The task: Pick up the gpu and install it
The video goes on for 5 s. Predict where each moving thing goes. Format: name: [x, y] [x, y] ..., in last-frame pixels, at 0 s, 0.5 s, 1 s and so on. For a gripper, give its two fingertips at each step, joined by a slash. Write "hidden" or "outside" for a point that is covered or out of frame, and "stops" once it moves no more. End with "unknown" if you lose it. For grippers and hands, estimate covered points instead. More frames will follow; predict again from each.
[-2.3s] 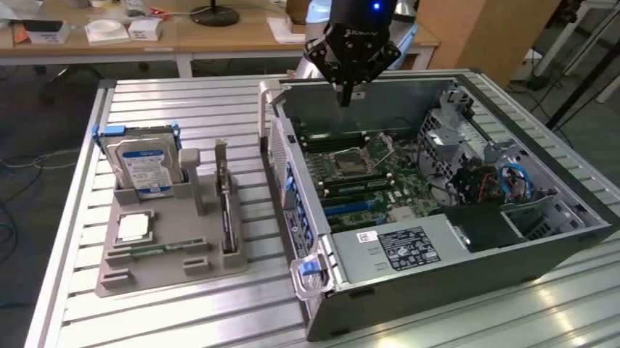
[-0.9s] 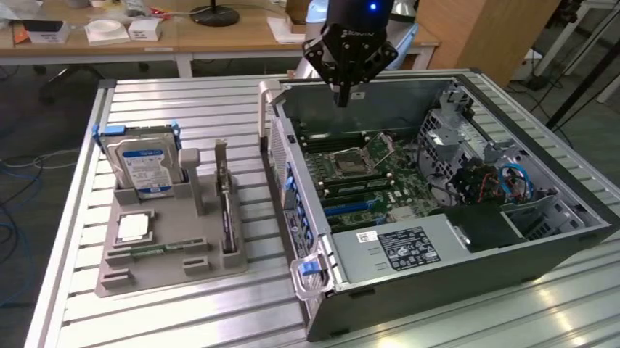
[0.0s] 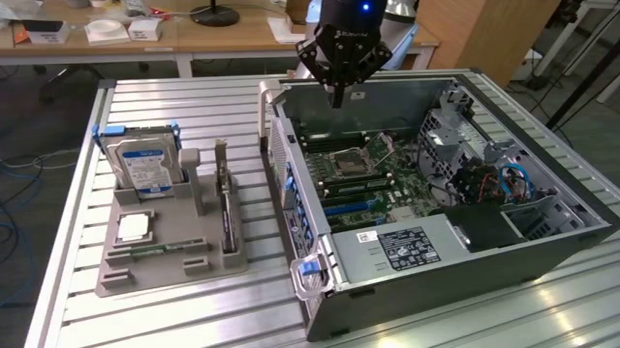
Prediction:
gripper: [334, 105]/[334, 105] [330, 105]/[330, 105] [326, 106]/[325, 106] [321, 106]/[321, 106] [317, 107]/[316, 107] [312, 107]/[312, 107] [308, 108]/[307, 108] [303, 109]/[303, 109] [299, 109]/[298, 109] [295, 110]/[294, 110] [291, 110]/[291, 110]

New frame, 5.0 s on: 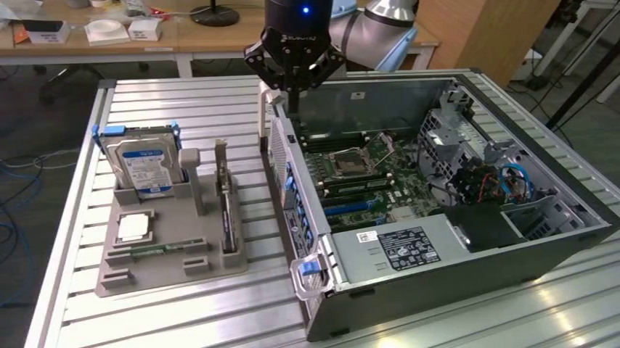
gripper: [291, 110]/[291, 110] [288, 111]/[288, 111] [285, 111]/[285, 111] [282, 111]/[282, 112] [278, 112]/[278, 112] [275, 113]/[275, 113] [271, 113]/[271, 113] [268, 114]/[267, 114] [264, 114]/[263, 114] [260, 115]/[259, 115] [256, 115]/[256, 115]

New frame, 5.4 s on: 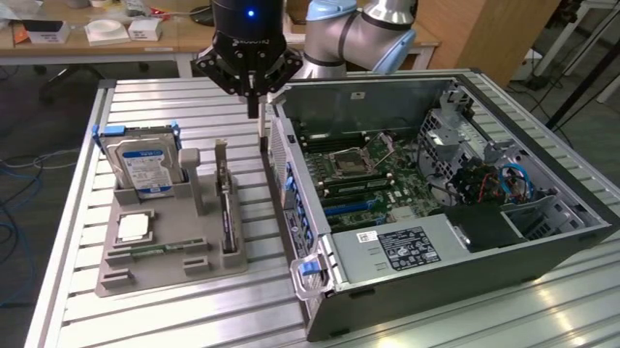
gripper: [253, 116]/[253, 116] [249, 116]/[249, 116] [245, 117]/[244, 117] [240, 117]/[240, 117] [236, 118]/[235, 118] [232, 119]/[231, 119] [228, 119]/[227, 119] [223, 120]/[223, 120] [219, 120]/[218, 120] stops

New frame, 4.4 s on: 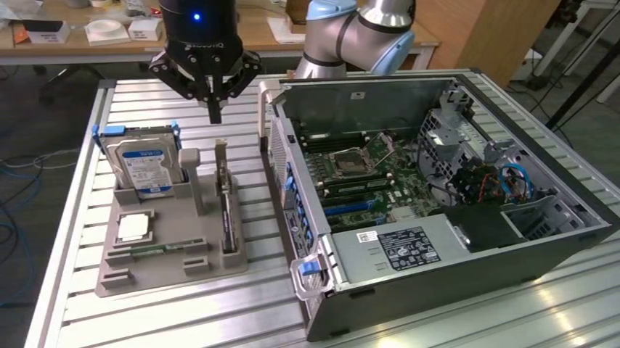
gripper: [216, 121]/[216, 121] [216, 121]/[216, 121] [216, 121]/[216, 121] [216, 122]/[216, 122] [217, 126]/[216, 126] [217, 131]/[217, 131] [218, 136]/[218, 136] [219, 140]/[218, 140] [220, 147]/[219, 147] [221, 156]/[220, 156] [222, 166]/[222, 166]

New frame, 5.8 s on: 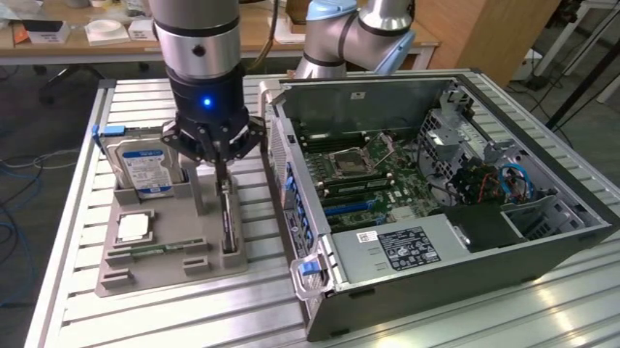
gripper: [223, 176]/[223, 176] [224, 183]/[224, 183] [225, 189]/[225, 189] [226, 196]/[225, 196] [227, 202]/[226, 202] [227, 206]/[226, 206] [227, 206]/[226, 206] [227, 207]/[227, 207] [227, 207]/[227, 207] [228, 207]/[226, 207] [234, 207]/[220, 208]

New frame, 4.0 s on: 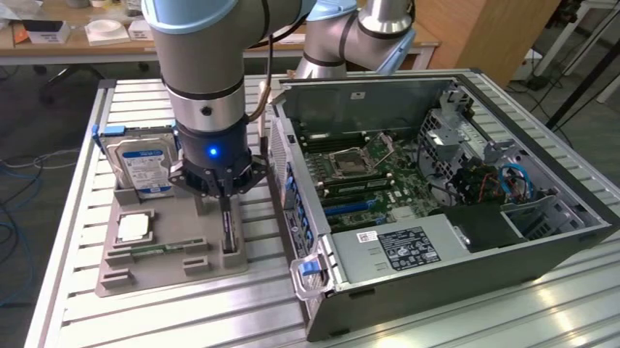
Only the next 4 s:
gripper: [227, 207]/[227, 207] [228, 207]/[226, 207] [234, 207]/[220, 208] [236, 206]/[218, 208] [242, 205]/[211, 208] stops

